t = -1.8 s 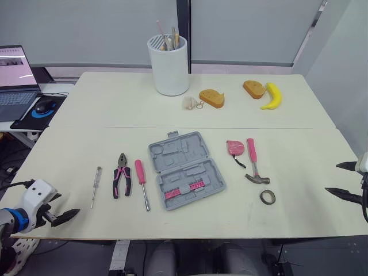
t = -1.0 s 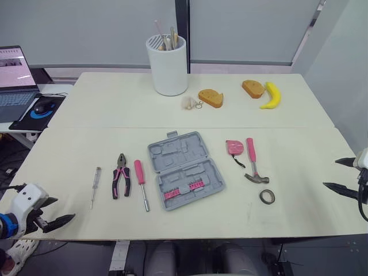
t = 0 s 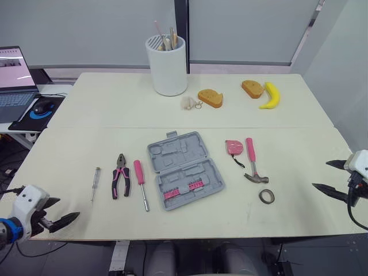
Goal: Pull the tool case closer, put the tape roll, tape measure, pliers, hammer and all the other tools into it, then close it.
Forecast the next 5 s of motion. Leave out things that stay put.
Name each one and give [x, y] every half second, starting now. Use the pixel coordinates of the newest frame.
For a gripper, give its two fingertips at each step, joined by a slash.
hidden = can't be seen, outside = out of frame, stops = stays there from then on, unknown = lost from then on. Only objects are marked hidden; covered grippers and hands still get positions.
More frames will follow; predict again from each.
grey plastic tool case: [186, 171] [186, 171] [186, 171] [185, 172] [187, 177] [193, 185] [198, 194] [200, 201] [199, 205] [198, 208] [197, 210]
left gripper: [60, 199]/[81, 213] [118, 181]/[126, 186] [151, 174]/[153, 175] [156, 174]/[157, 175] [160, 175]/[161, 176] [165, 181]/[166, 182] [170, 188]/[172, 190] [171, 195]/[172, 196] [169, 199]/[170, 201] [166, 203]/[168, 204] [165, 204]/[167, 205]
right gripper: [325, 163]/[312, 183] [263, 156]/[257, 165] [221, 151]/[221, 153] [211, 155]/[211, 157] [212, 166]/[211, 167] [218, 177]/[217, 178] [225, 188]/[224, 189] [227, 194]/[226, 195] [229, 198]/[228, 199] [229, 200]/[228, 202] [229, 203]/[229, 204]

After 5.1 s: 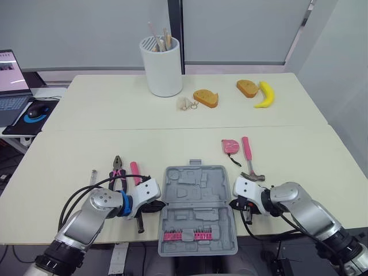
black tape roll: hidden [266, 197] [266, 197] [266, 197] [266, 197] [266, 197] [266, 197] [266, 197] [265, 194] [260, 188] [251, 183]
left gripper: [165, 204]/[167, 205] [138, 190]/[140, 192] [93, 195]/[103, 204] [48, 201]/[67, 217] [101, 191]/[110, 217] [154, 182]/[154, 217] [162, 181]/[160, 217] [168, 182]/[165, 218] [165, 180]/[163, 215] [156, 174]/[157, 207] [148, 169]/[151, 200]
right gripper: [229, 203]/[229, 205] [256, 195]/[255, 197] [288, 191]/[283, 204] [320, 186]/[312, 211] [297, 190]/[289, 210] [274, 193]/[267, 210] [268, 191]/[260, 207] [264, 192]/[256, 207] [262, 193]/[256, 206] [257, 188]/[253, 196] [247, 184]/[246, 188]

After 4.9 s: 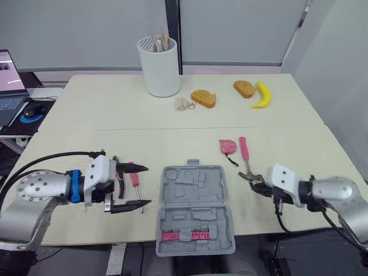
black tape roll: [257, 183] [228, 180] [200, 177] [171, 174] stops
left gripper: [149, 169]/[152, 201] [145, 169]/[149, 200] [140, 169]/[145, 199] [136, 168]/[142, 198] [135, 168]/[142, 197] [135, 168]/[141, 196] [135, 167]/[141, 196] [123, 169]/[132, 195] [91, 175]/[106, 193] [64, 191]/[84, 203] [50, 200]/[73, 209]
right gripper: [253, 185]/[251, 189] [224, 181]/[223, 184] [195, 177]/[194, 180] [166, 173]/[166, 176] [166, 173]/[165, 176] [165, 173]/[165, 176] [166, 172]/[165, 175] [171, 164]/[169, 169] [193, 148]/[190, 154] [257, 162]/[246, 173] [295, 170]/[277, 186]

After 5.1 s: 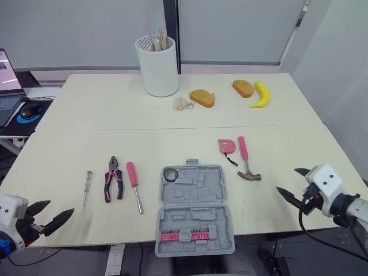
pink-handled hammer: [247, 161] [247, 161] [247, 161] [247, 161] [249, 161] [256, 162] [262, 163] stops
pink tape measure: [227, 147] [227, 147] [227, 147] [227, 147] [227, 147] [227, 147] [227, 147] [227, 147] [227, 147] [227, 151] [231, 158]
left gripper: [51, 201]/[75, 209] [73, 187]/[94, 200] [117, 179]/[128, 202] [149, 171]/[155, 200] [168, 166]/[172, 199] [170, 165]/[174, 199] [173, 165]/[177, 198] [163, 161]/[169, 192] [159, 159]/[166, 189] [162, 161]/[168, 191] [162, 164]/[168, 195]
right gripper: [294, 169]/[275, 186] [286, 161]/[268, 178] [267, 153]/[247, 165] [258, 156]/[243, 163] [255, 159]/[245, 163] [261, 160]/[252, 165] [266, 162]/[259, 166] [242, 156]/[231, 161] [229, 153]/[221, 156] [229, 159]/[225, 161] [235, 167]/[232, 169]

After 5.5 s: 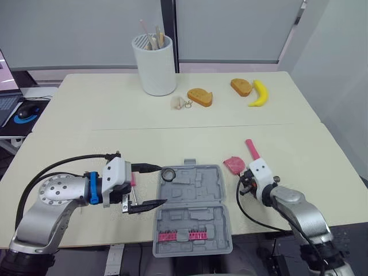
pink tape measure: [235, 166] [241, 191] [247, 212] [246, 215] [246, 217] [246, 217] [246, 217] [246, 217] [247, 214] [236, 183] [216, 174]
left gripper: [163, 168]/[168, 200] [166, 180]/[167, 215] [168, 190]/[166, 228] [169, 194]/[167, 232] [170, 191]/[167, 230] [170, 194]/[167, 232] [172, 195]/[170, 233] [175, 194]/[171, 234] [175, 192]/[173, 231] [166, 178]/[168, 211] [162, 170]/[168, 199]
right gripper: [241, 175]/[239, 177] [246, 203]/[244, 205] [249, 226]/[247, 228] [248, 229]/[246, 231] [252, 229]/[243, 236] [256, 201]/[254, 233] [249, 200]/[250, 230] [243, 202]/[247, 230] [243, 202]/[245, 225] [233, 172]/[236, 194] [214, 164]/[218, 182]

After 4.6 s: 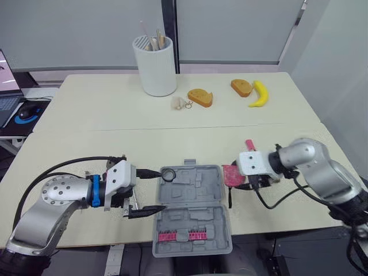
pink tape measure: [233, 176] [215, 174] [211, 176] stops
left gripper: [164, 174]/[167, 206] [163, 171]/[168, 199] [165, 172]/[171, 201] [166, 172]/[173, 201] [167, 172]/[173, 202] [167, 172]/[172, 201] [167, 170]/[172, 200] [133, 172]/[144, 194] [86, 174]/[106, 186] [53, 187]/[78, 192] [43, 212]/[69, 215]
right gripper: [231, 165]/[233, 187] [213, 165]/[217, 183] [209, 167]/[213, 184] [208, 164]/[212, 181] [209, 162]/[212, 178] [210, 166]/[212, 178] [213, 168]/[213, 176] [231, 169]/[230, 176] [254, 168]/[252, 175] [280, 170]/[273, 181] [304, 173]/[289, 193]

